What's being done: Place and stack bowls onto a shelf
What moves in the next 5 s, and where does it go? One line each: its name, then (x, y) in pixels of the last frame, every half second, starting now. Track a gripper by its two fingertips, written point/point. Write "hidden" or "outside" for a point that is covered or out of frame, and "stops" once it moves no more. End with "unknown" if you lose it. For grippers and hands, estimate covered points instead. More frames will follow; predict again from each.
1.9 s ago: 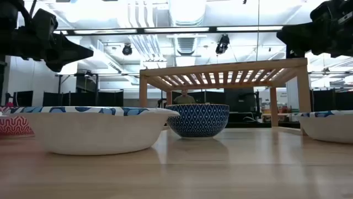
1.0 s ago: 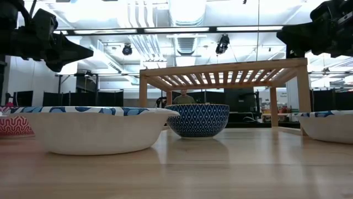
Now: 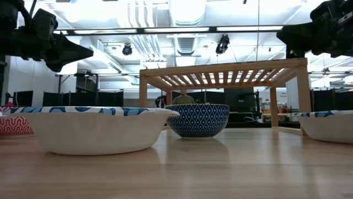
robot's left gripper: (92, 54)/(92, 54) (92, 43)/(92, 43) (86, 17)/(86, 16) (84, 15)/(84, 14) (84, 14)/(84, 13) stops
robot's right gripper: (280, 37)/(276, 40) (279, 29)/(275, 34) outside outside outside outside/(292, 1) (334, 15)/(338, 20) (345, 60)/(346, 62) (343, 90)/(344, 92) (314, 95)/(319, 97) (325, 111)/(329, 110)

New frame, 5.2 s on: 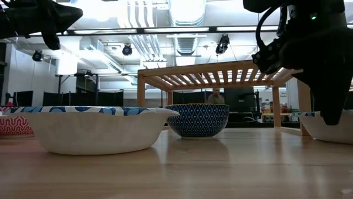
white paper bowl with blue patterned rim: (342, 127) (341, 119) (314, 91) (256, 46) (197, 1) (215, 22) (234, 42) (241, 52) (241, 55) stops
robot's right gripper: (325, 111)/(328, 111) (335, 103)/(335, 102) (325, 67)/(324, 67) (271, 1)/(271, 1) outside outside (243, 37)/(243, 37) (244, 45)/(244, 45) (245, 43)/(245, 43) (248, 28)/(248, 29) outside/(244, 4)

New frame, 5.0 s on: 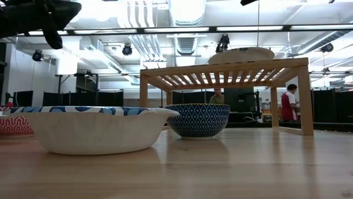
robot's left gripper: (81, 7)/(81, 6) (90, 10)/(90, 9) (100, 17)/(100, 16) (116, 24)/(116, 23) (116, 61)/(116, 61) (123, 97)/(123, 97) (126, 101)/(128, 100) (123, 105)/(127, 103) (125, 111)/(130, 110) (126, 114)/(130, 113) (128, 116)/(132, 115)
robot's right gripper: outside/(244, 4) outside/(251, 1) outside outside outside outside stops

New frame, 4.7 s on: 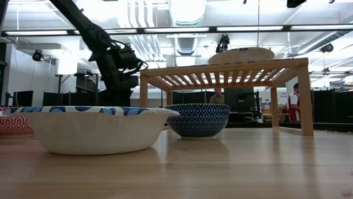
black and white patterned bowl: hidden hidden hidden hidden (124, 86) (145, 48) (171, 51) (180, 60) (183, 63) stops
robot's left gripper: (125, 117)/(130, 116) (127, 120)/(131, 119) (126, 123)/(127, 123) (130, 113)/(130, 113) (129, 84)/(129, 84) (156, 35)/(156, 35) (174, 55)/(174, 55) (181, 62)/(181, 62) (182, 63)/(181, 63) (181, 58)/(179, 57) (154, 45)/(152, 40)

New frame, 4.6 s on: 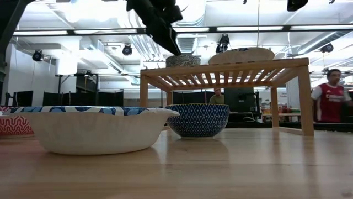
white paper bowl with blue patterned rim: hidden hidden hidden hidden hidden hidden (97, 104) (109, 64) (144, 30) (190, 20) (218, 23)
robot's left gripper: (181, 54)/(178, 53) (146, 45)/(144, 39) (117, 64)/(115, 59) (110, 94)/(107, 93) (103, 120)/(101, 120) (99, 128)/(98, 129) (96, 120)/(96, 120) (98, 55)/(98, 55) outside outside (209, 19)/(209, 19)

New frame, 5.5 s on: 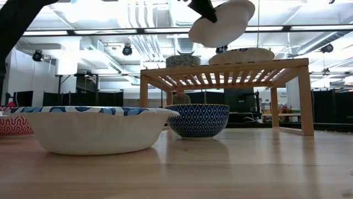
white paper bowl with blue patterned rim: (222, 23) (233, 13) (238, 42) stops
robot's left gripper: (216, 19)/(216, 19) (230, 10)/(230, 10) (231, 25)/(231, 27) (229, 21)/(228, 24) (210, 5)/(210, 4) outside outside outside (146, 5)/(145, 3) (148, 11)/(148, 10) (148, 11)/(148, 10)
robot's right gripper: outside outside outside outside outside outside outside (241, 14)/(243, 15) (238, 23)/(240, 24) (238, 26)/(239, 26) (238, 26)/(239, 26)

